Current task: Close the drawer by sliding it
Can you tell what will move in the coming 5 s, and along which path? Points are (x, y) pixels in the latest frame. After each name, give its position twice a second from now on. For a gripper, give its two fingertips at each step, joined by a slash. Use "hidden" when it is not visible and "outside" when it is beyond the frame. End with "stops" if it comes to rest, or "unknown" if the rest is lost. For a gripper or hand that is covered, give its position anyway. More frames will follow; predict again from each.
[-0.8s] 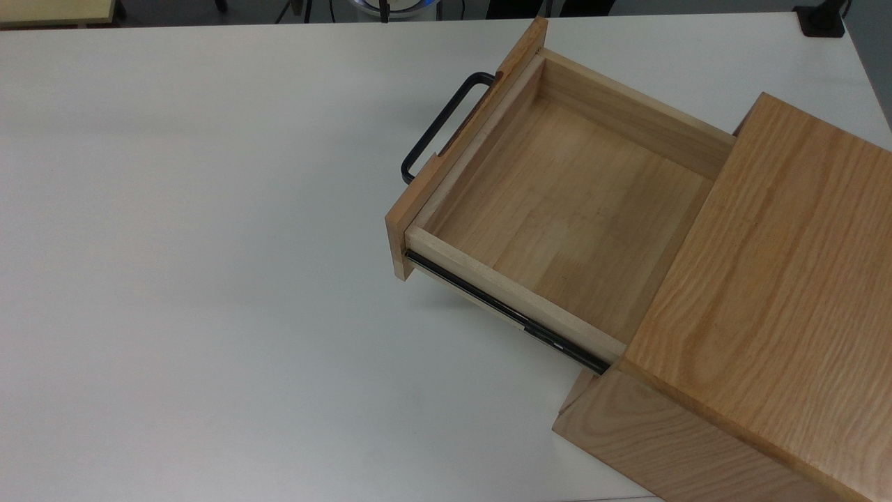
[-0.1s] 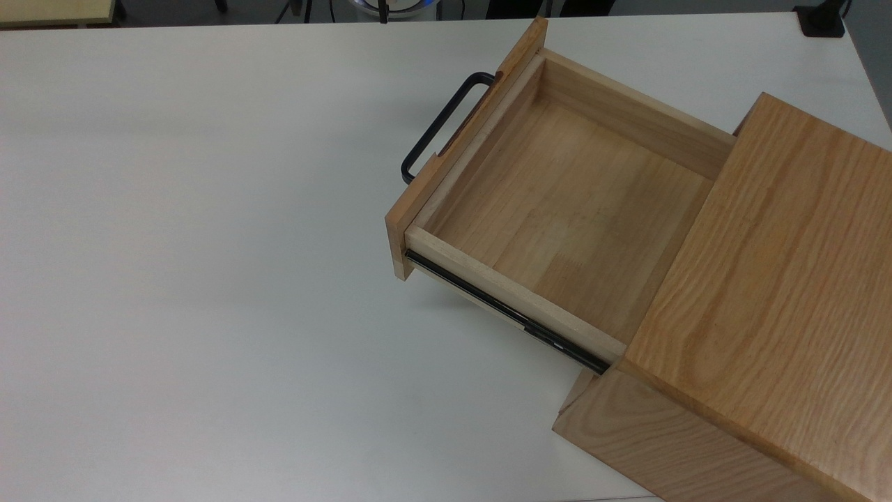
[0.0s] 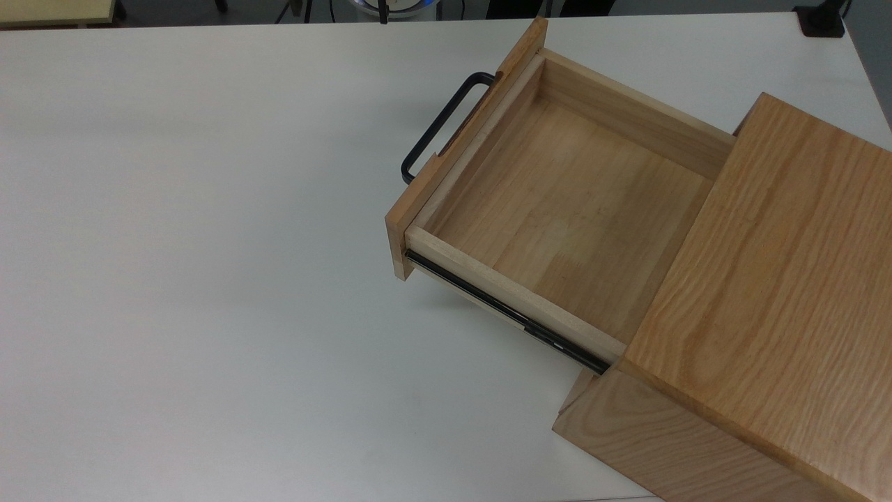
wooden drawer with black handle: (571, 204) (571, 204) (571, 204) (571, 204) (571, 204) (573, 204) (597, 217) (662, 252) (736, 292) (778, 315) (782, 317)
gripper: (303, 15)/(382, 21) (316, 24)/(371, 25) (344, 32)/(346, 32) (353, 83)/(354, 83) (380, 102)/(380, 102) (417, 111)/(417, 110) (467, 129)/(467, 128) (533, 154)/(533, 154) (610, 191)/(610, 191) (650, 218)/(650, 218) (648, 220)/(648, 220)

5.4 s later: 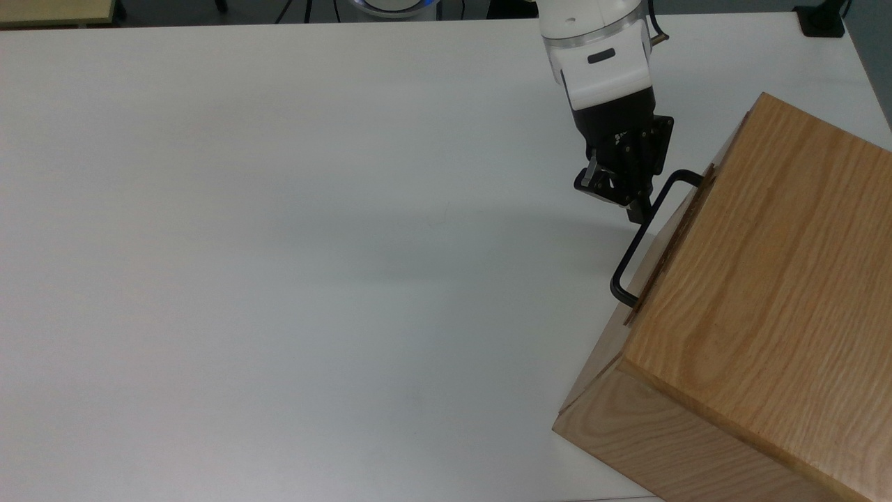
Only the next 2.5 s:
gripper: (646, 221)/(646, 221) (548, 219)/(548, 219) (410, 160)/(410, 160) (366, 67)/(366, 67) (333, 11)/(346, 11) (306, 10)/(376, 10)

